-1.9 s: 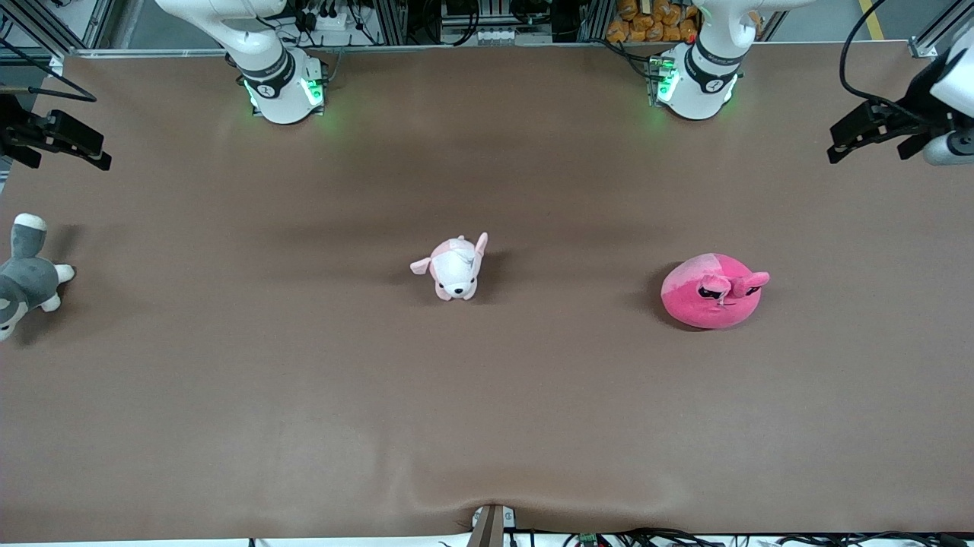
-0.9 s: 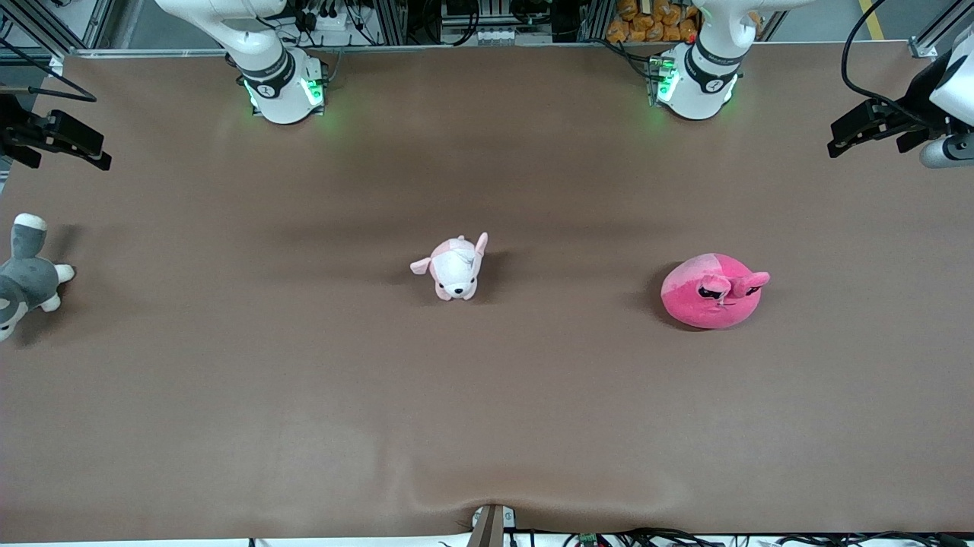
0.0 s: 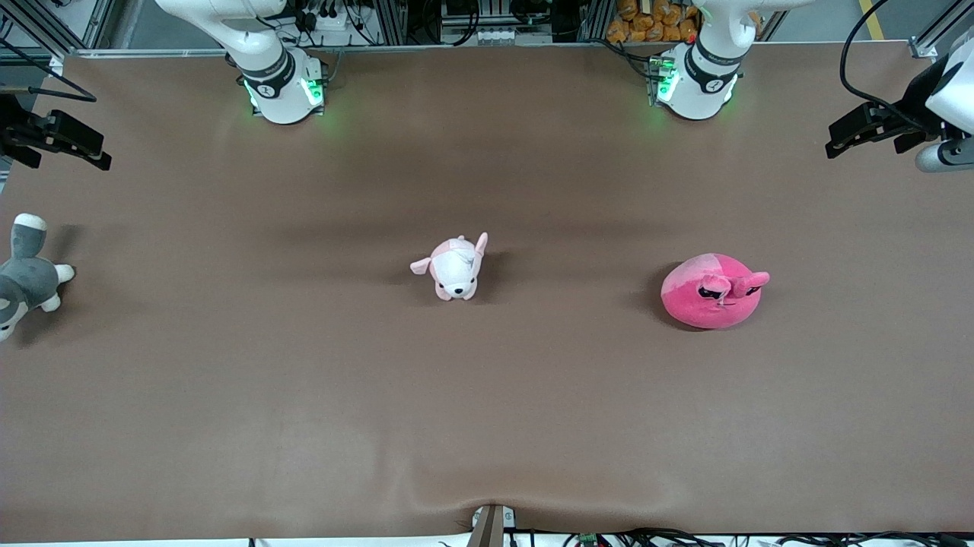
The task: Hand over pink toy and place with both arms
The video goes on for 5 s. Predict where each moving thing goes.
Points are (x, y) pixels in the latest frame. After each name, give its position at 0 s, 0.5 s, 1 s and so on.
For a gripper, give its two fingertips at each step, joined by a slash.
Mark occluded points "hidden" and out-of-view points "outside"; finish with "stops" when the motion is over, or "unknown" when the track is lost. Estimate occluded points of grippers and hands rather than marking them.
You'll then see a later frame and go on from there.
robot's left gripper: (833, 156)/(897, 149) (838, 158)/(904, 150) (838, 160)/(903, 151) (839, 164)/(905, 156) (838, 164)/(905, 156) (834, 169)/(898, 160) (824, 189)/(883, 171) (802, 218)/(843, 184) (789, 234)/(810, 187) (802, 242)/(816, 191) (803, 275)/(791, 224)
robot's right gripper: (41, 162)/(106, 164) (41, 161)/(106, 163) (41, 161)/(106, 163) (41, 160)/(106, 163) (42, 159)/(106, 163) (41, 161)/(105, 165) (39, 164)/(101, 169) (39, 166)/(102, 171) (40, 167)/(102, 173) (30, 171)/(88, 179) (37, 171)/(94, 182)

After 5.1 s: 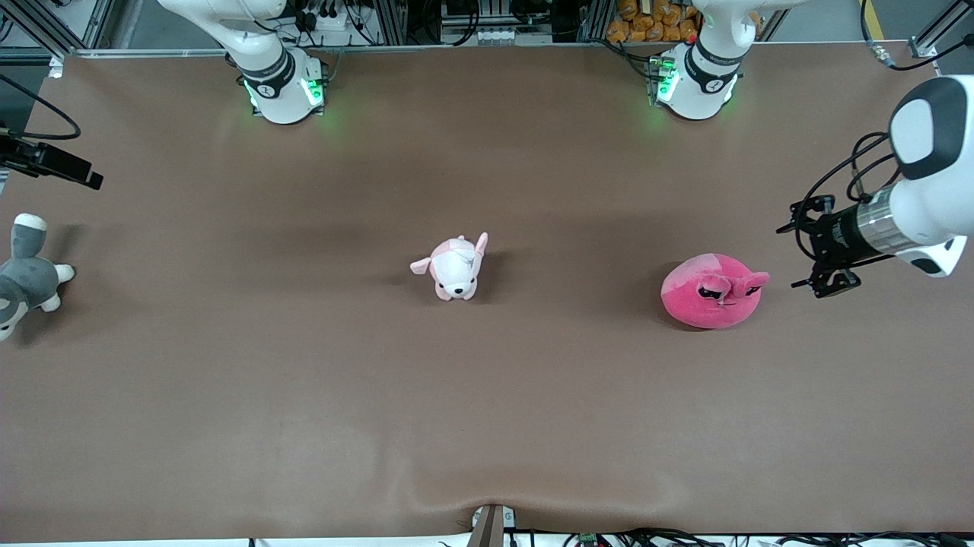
round bright pink plush toy: (712, 292) (712, 292) (712, 292) (712, 292) (712, 295) (698, 308) (641, 296) (592, 270) (539, 248) (511, 247) (520, 259)
robot's left gripper: (797, 279)/(783, 230) (780, 286)/(764, 240) (767, 293)/(753, 249) (757, 299)/(746, 266) (751, 295)/(748, 287) (733, 296)/(731, 290) (684, 282)/(683, 275) (625, 254)/(624, 247) (569, 229)/(568, 222) (533, 225)/(532, 218) (527, 229)/(526, 222)
robot's right gripper: (41, 171)/(97, 182) (47, 170)/(103, 182) (63, 166)/(118, 182) (92, 165)/(146, 183) (96, 164)/(150, 183) (98, 164)/(151, 183) (194, 146)/(237, 178) (343, 163)/(356, 215) (453, 202)/(441, 256) (502, 185)/(488, 235) (495, 231)/(492, 244)

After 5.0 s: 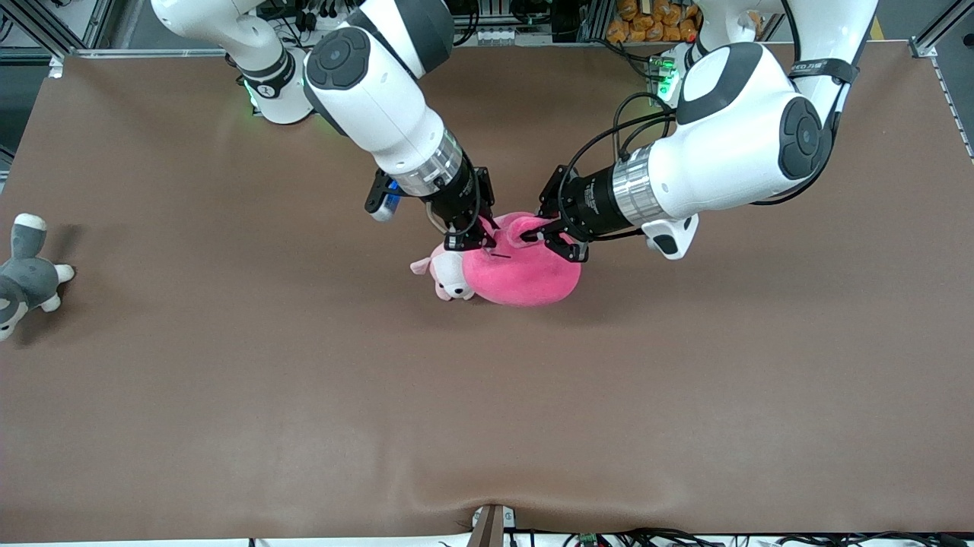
round bright pink plush toy: (521, 260) (489, 271) (400, 283) (312, 295) (240, 301) (213, 298) stops
robot's left gripper: (527, 229)/(526, 223) (534, 244)/(532, 226) (595, 267)/(586, 209) (652, 246)/(665, 193) (693, 221)/(733, 181) (732, 207)/(786, 177) (758, 200)/(818, 177) (767, 191)/(829, 169) (805, 174)/(872, 159) (796, 146)/(860, 132) (812, 133)/(874, 121)
robot's right gripper: (494, 232)/(491, 245) (479, 247)/(477, 253) (426, 269)/(424, 275) (291, 284)/(290, 290) (197, 297)/(198, 302) (181, 285)/(181, 290) (161, 270)/(167, 299) (104, 211)/(131, 254) (48, 156)/(104, 172) (50, 163)/(115, 164) (47, 154)/(113, 156)

